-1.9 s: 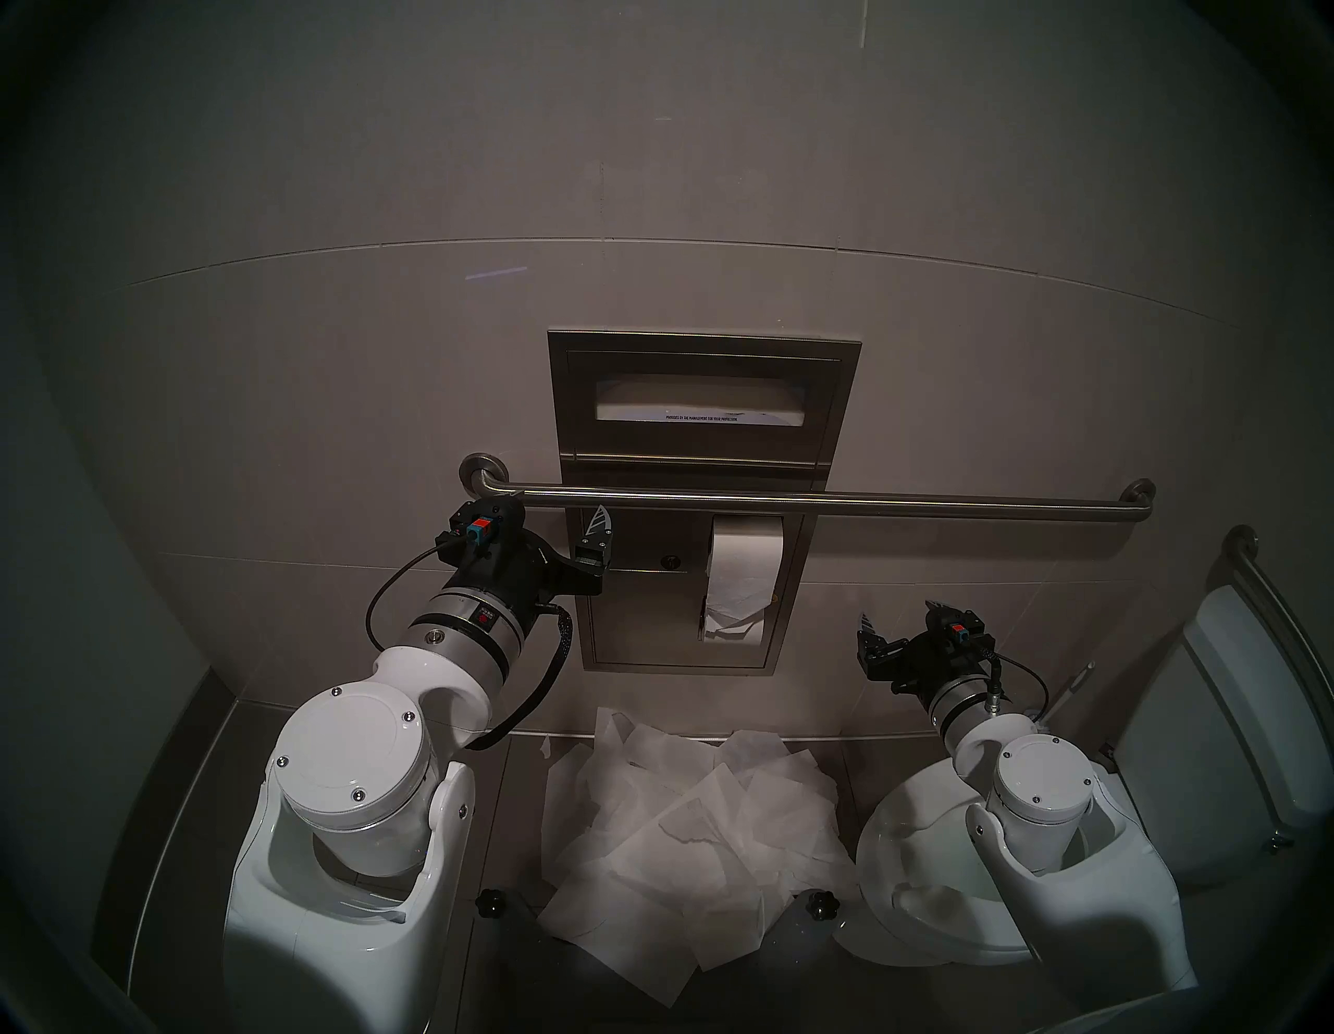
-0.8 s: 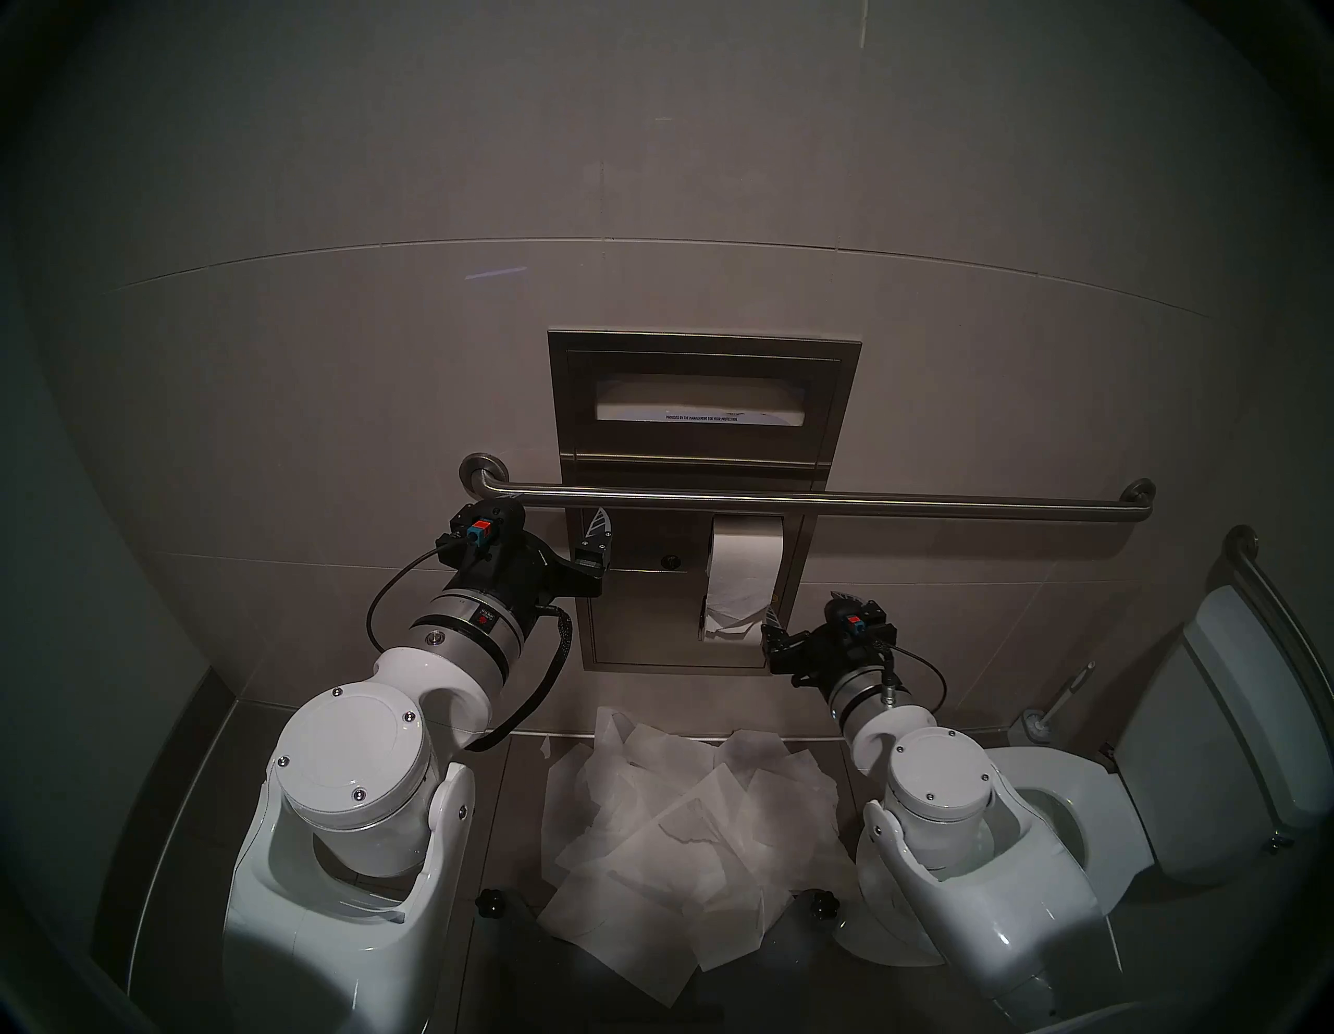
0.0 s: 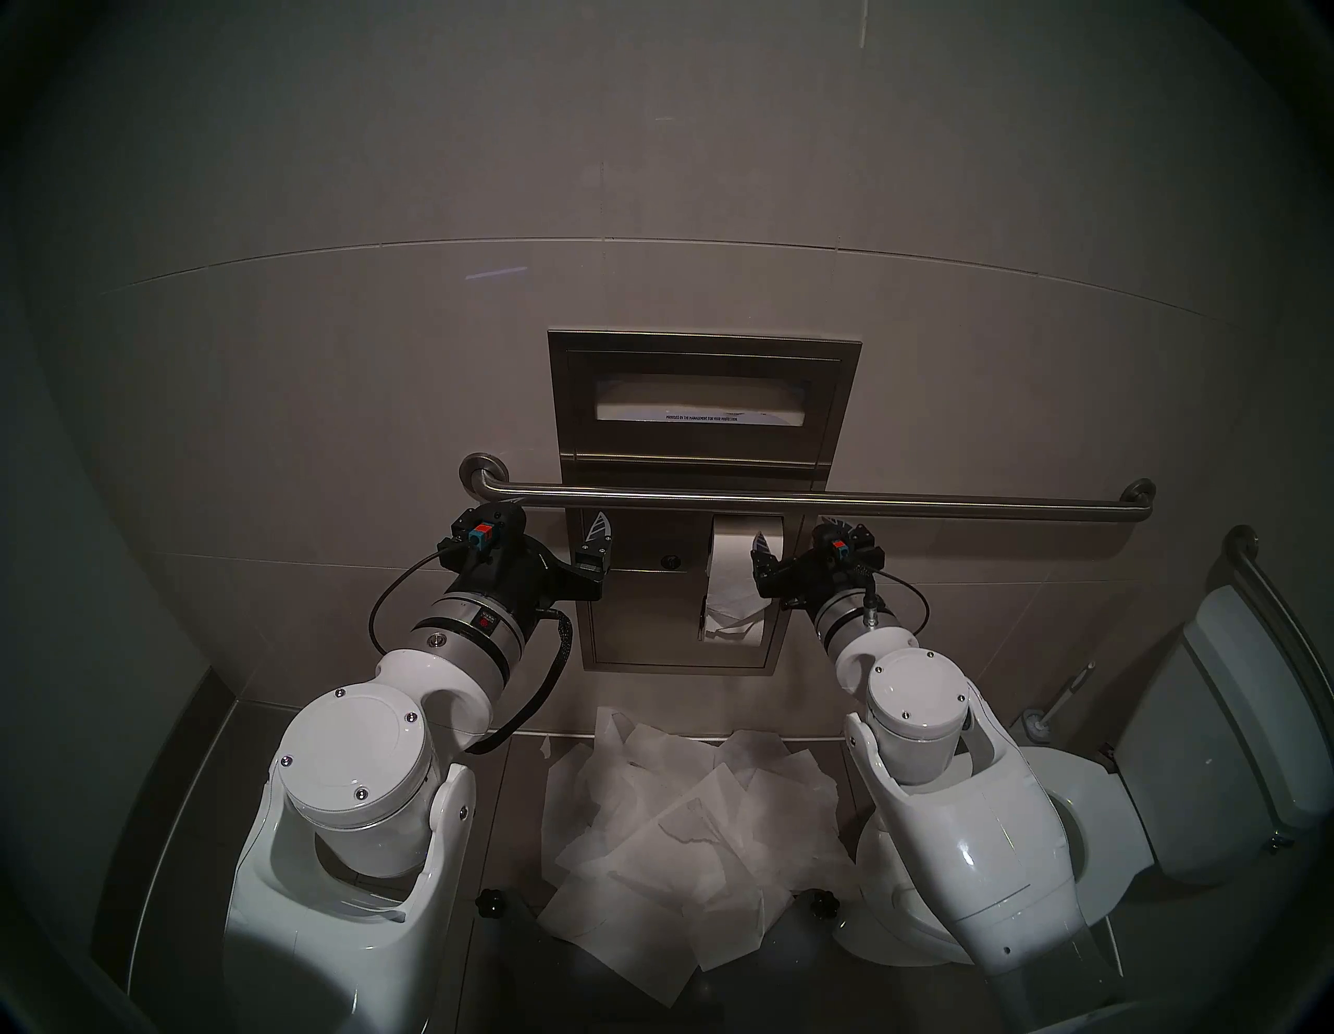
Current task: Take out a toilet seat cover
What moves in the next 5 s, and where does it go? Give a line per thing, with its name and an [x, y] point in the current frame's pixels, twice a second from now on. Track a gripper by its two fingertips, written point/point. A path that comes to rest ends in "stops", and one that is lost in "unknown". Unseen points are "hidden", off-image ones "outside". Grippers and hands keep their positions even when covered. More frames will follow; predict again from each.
robot's right gripper: [832, 531]/[771, 545] [819, 510]/[761, 526] [806, 497]/[751, 515] [797, 471]/[743, 490] [799, 440]/[745, 457] [797, 425]/[744, 441] [795, 416]/[743, 431] [794, 393]/[741, 407] [786, 406]/[736, 414] [784, 403]/[733, 409] [783, 400]/[734, 402]

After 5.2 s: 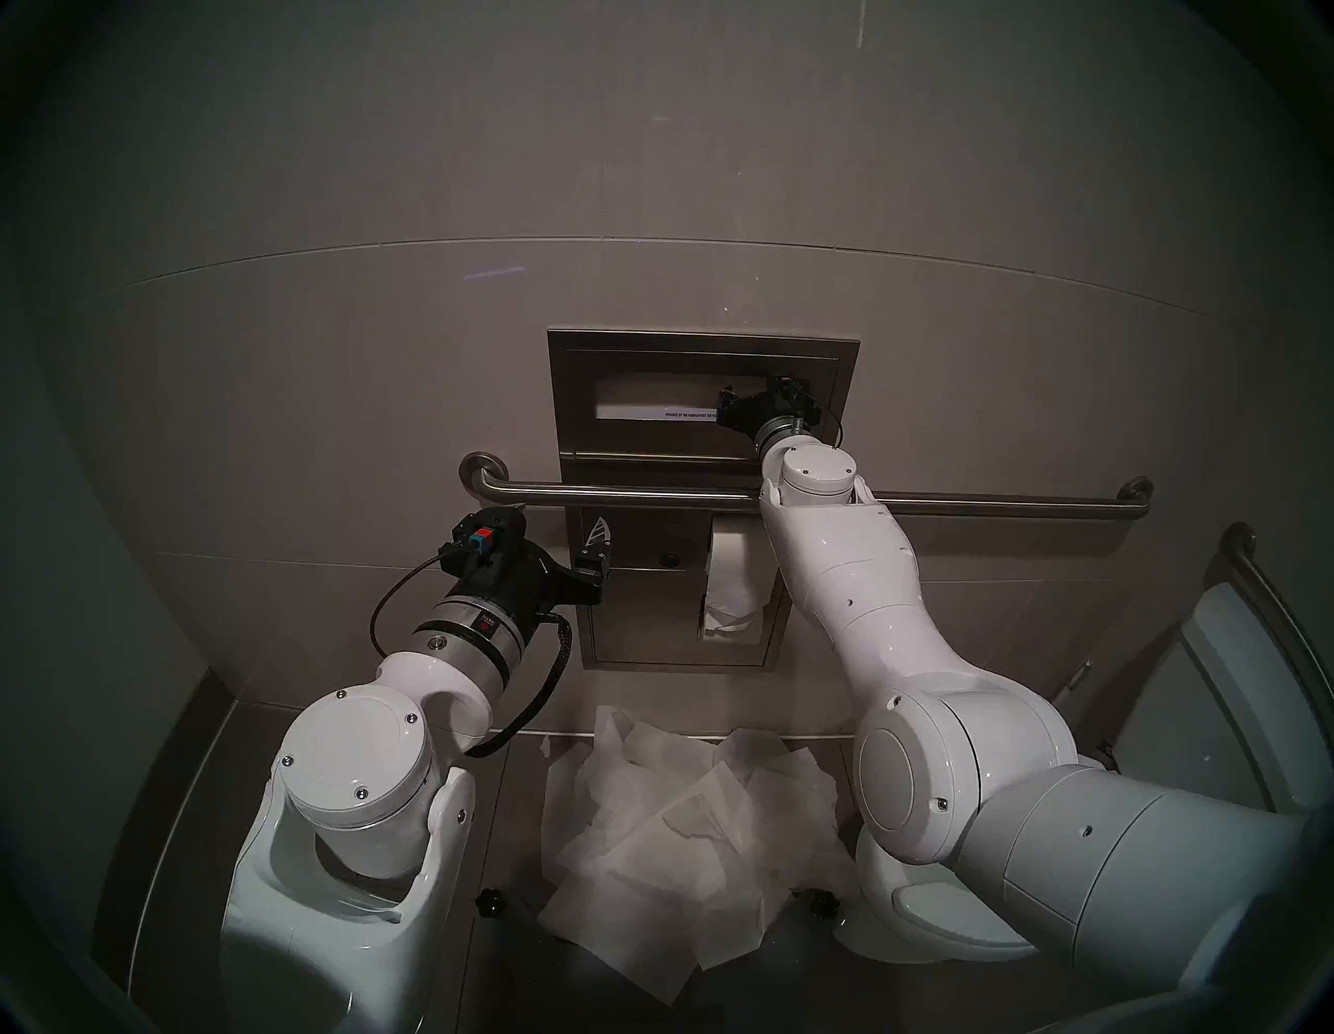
robot's right gripper: [785, 395]/[736, 394] [809, 385]/[774, 380] [759, 385]/[758, 385] [754, 398]/[705, 396] [755, 384]/[731, 382] [722, 388]/[721, 388] [689, 396]/[688, 396] [676, 404]/[675, 404] [689, 432]/[687, 432] [698, 443]/[697, 443] [724, 452]/[676, 452]

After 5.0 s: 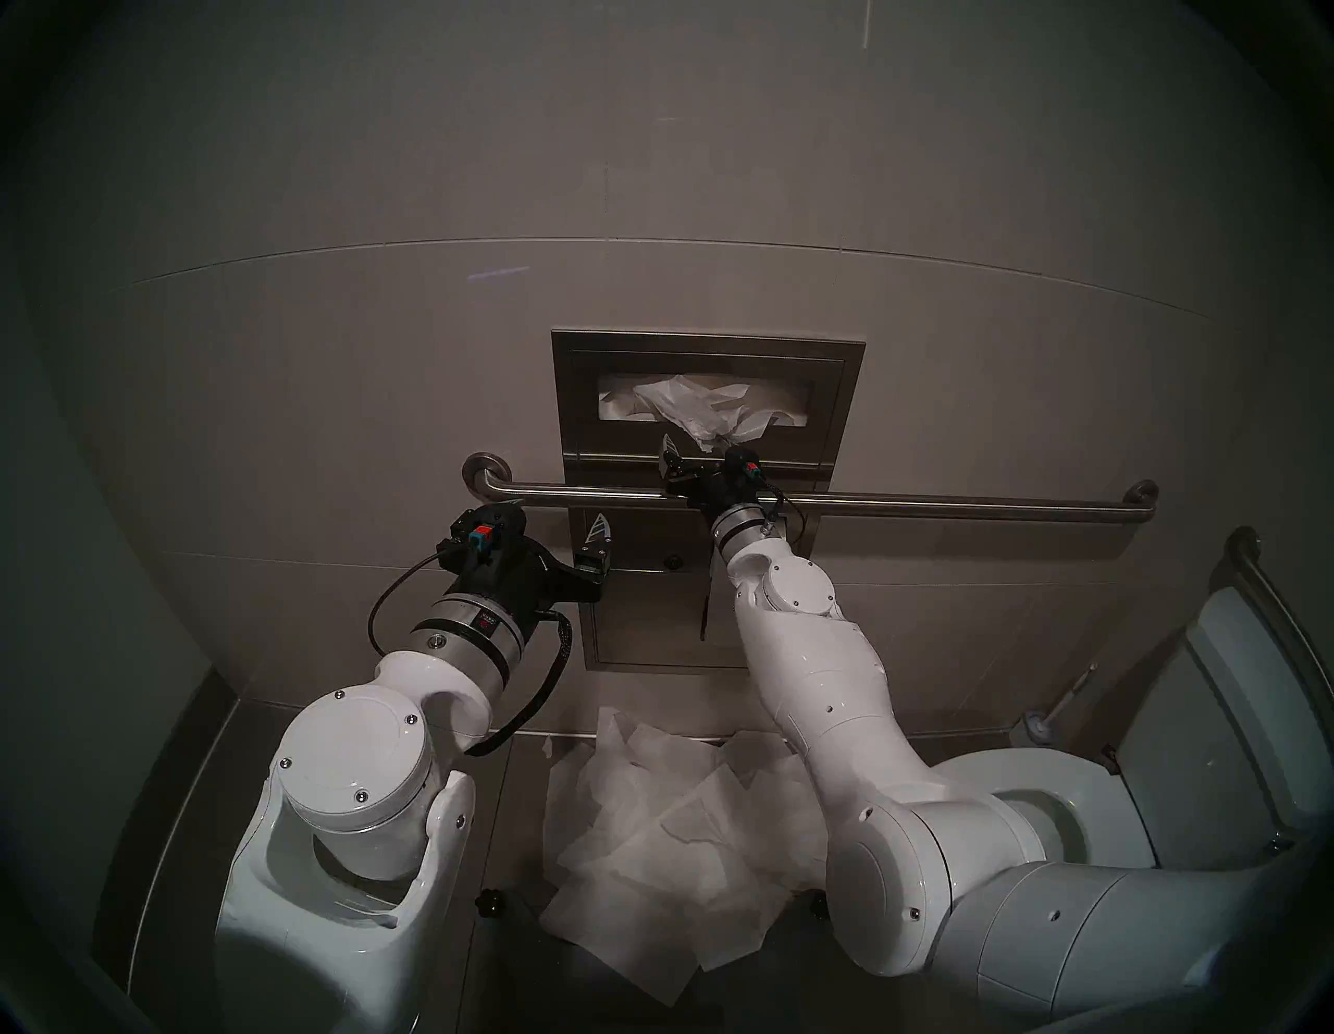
robot's right gripper: [724, 452]/[676, 452] [729, 455]/[681, 455] [755, 467]/[706, 468] [779, 439]/[730, 441] [765, 431]/[764, 431] [758, 418]/[756, 418] [753, 403]/[751, 403] [761, 394]/[759, 395] [772, 382]/[771, 383] [771, 376]/[769, 376] [770, 366]/[768, 366]

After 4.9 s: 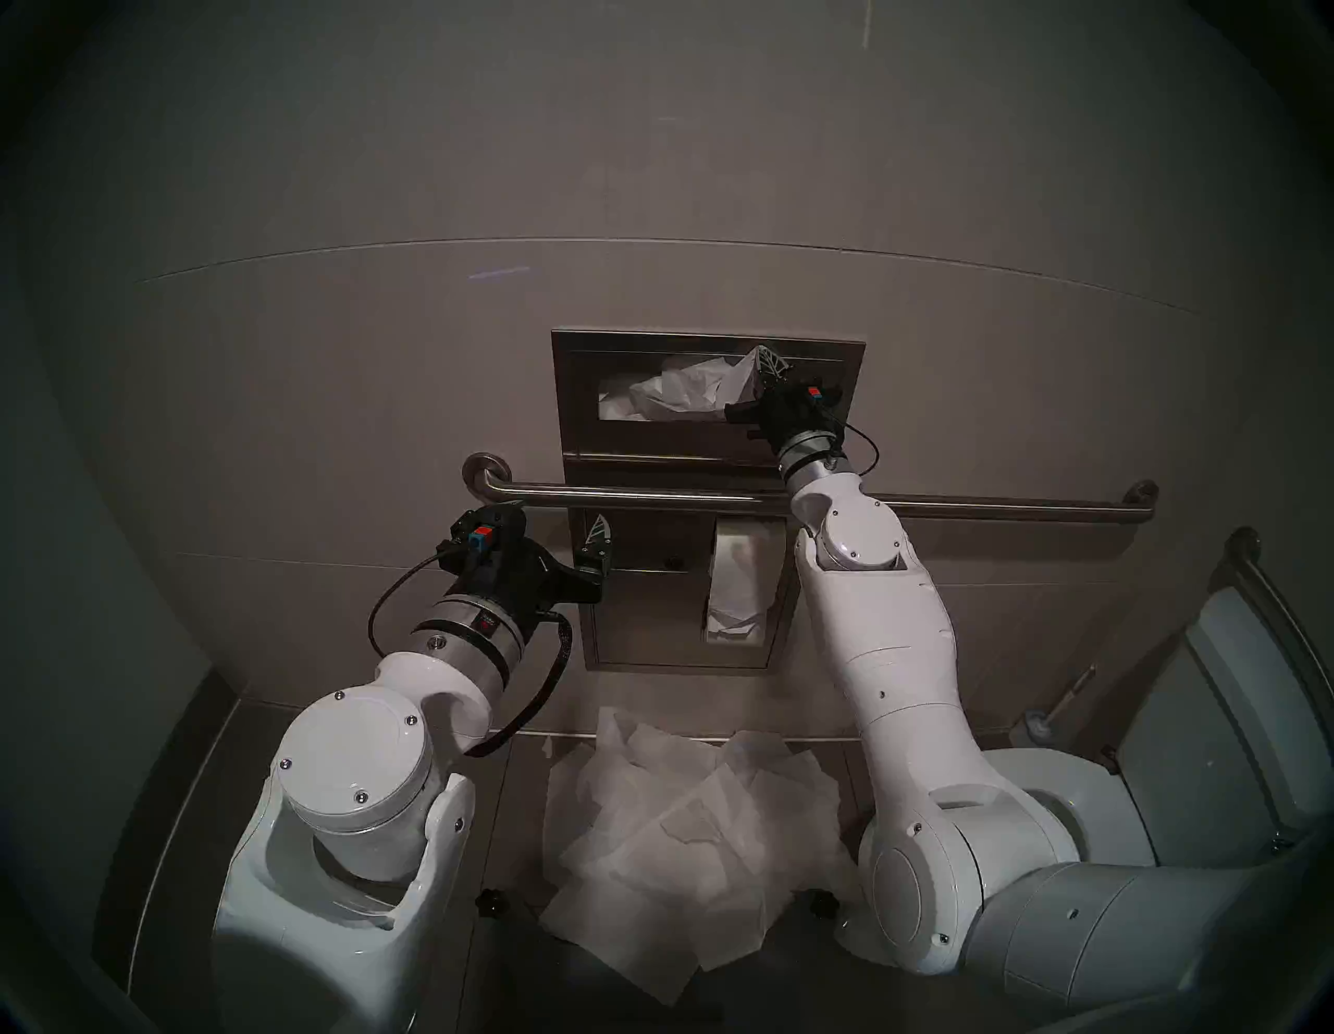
robot's left gripper: [508, 521]/[586, 537] [508, 521]/[586, 538] [513, 515]/[590, 534] [525, 478]/[600, 505] [568, 461]/[635, 500] [604, 434]/[666, 480] [604, 418]/[666, 465] [604, 414]/[666, 461] [592, 408]/[651, 452] [621, 410]/[668, 463] [620, 399]/[663, 451]

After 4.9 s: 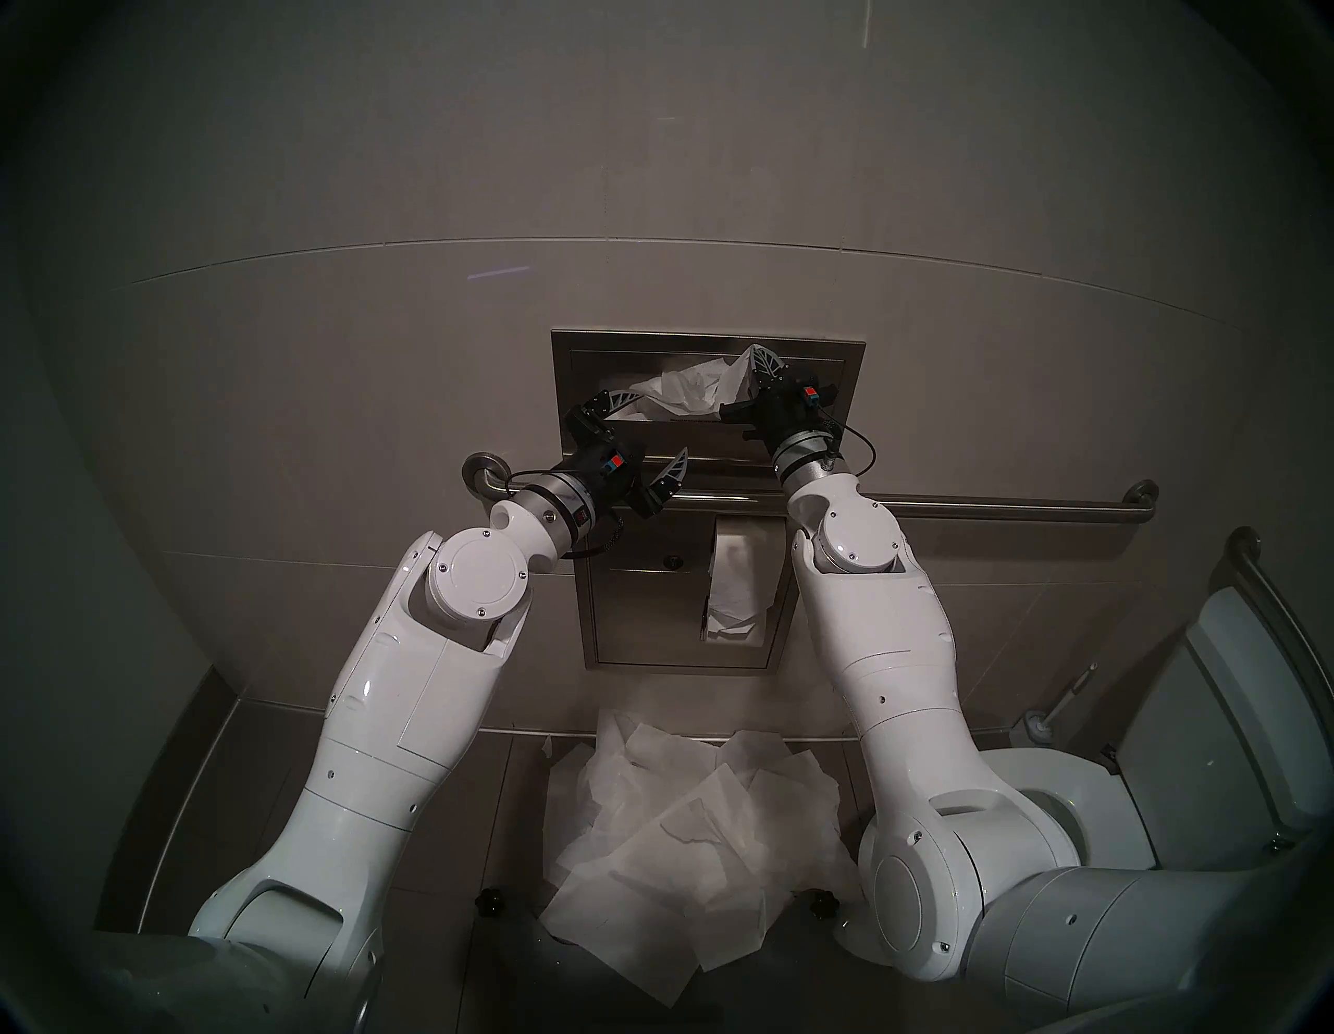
robot's left gripper: [624, 407]/[666, 459] [615, 375]/[662, 425] [615, 370]/[662, 420] [616, 369]/[663, 419] [621, 372]/[667, 422] [656, 410]/[689, 464] [637, 383]/[665, 438] [645, 395]/[668, 449] [663, 410]/[670, 428] [664, 413]/[668, 423] [664, 401]/[674, 428]

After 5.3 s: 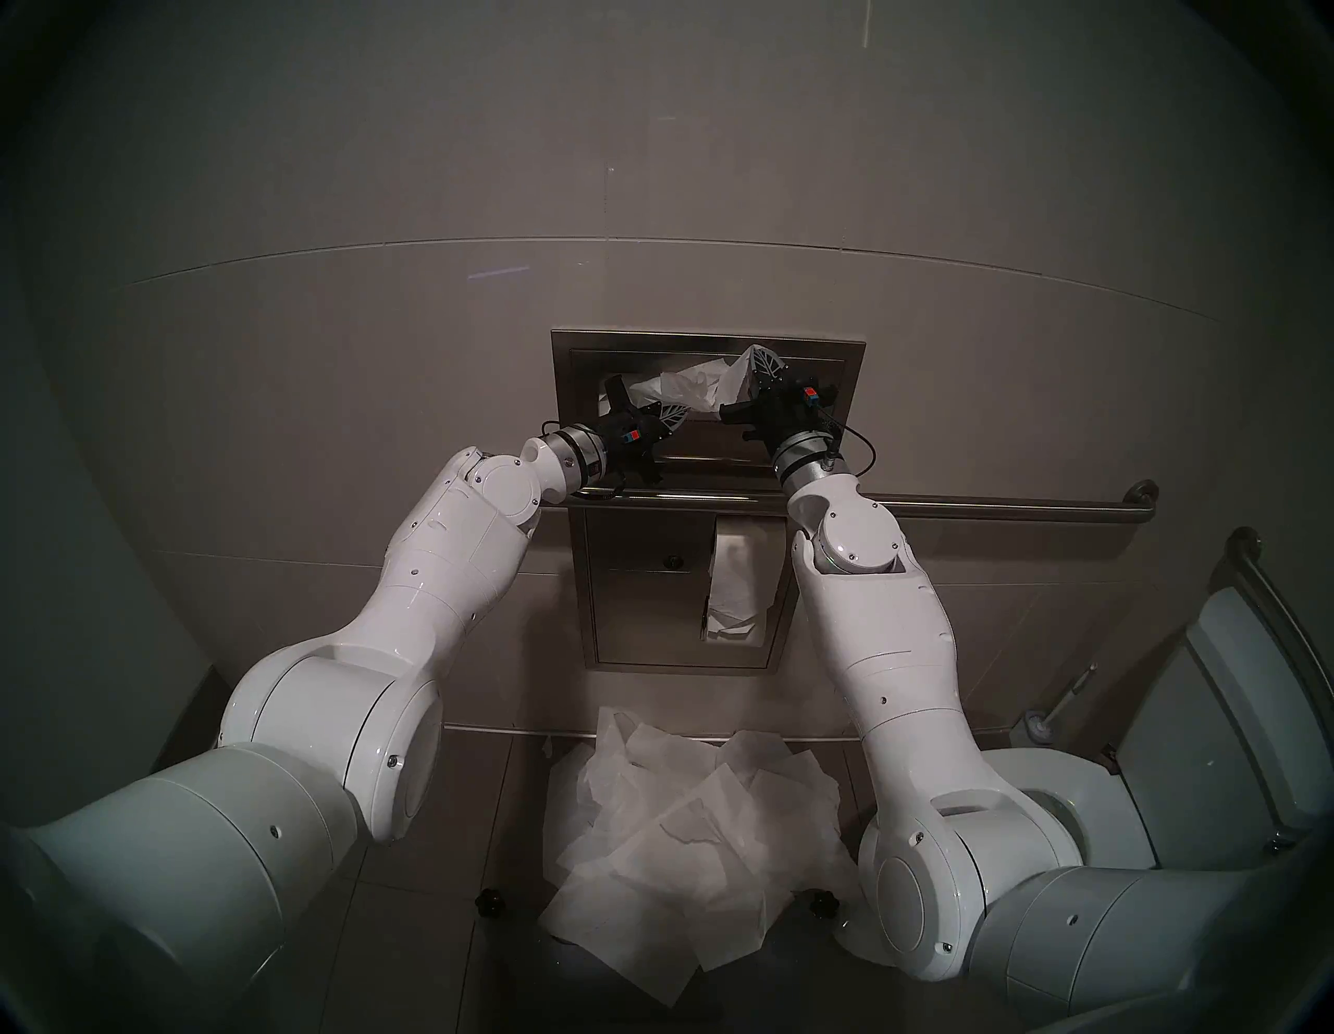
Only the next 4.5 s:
white paper toilet seat cover: [698, 388] [701, 383] [702, 380] [704, 371] [702, 358] [697, 347] [693, 336] [692, 324] [692, 316] [684, 296]
robot's left gripper: [669, 412]/[670, 414] [683, 373]/[684, 375] [679, 365]/[680, 367] [698, 335]/[699, 337] [719, 294]/[720, 296] [715, 272]/[716, 275] [700, 247]/[701, 249] [687, 230]/[689, 232] [692, 213]/[693, 216] [694, 165]/[695, 168]
robot's right gripper: [765, 367]/[763, 368] [765, 367]/[763, 368] [765, 367]/[763, 367] [765, 368]/[763, 368] [762, 327]/[760, 327] [754, 252]/[753, 253] [760, 265]/[758, 266] [786, 256]/[784, 256] [783, 244]/[782, 245] [783, 224]/[782, 225]

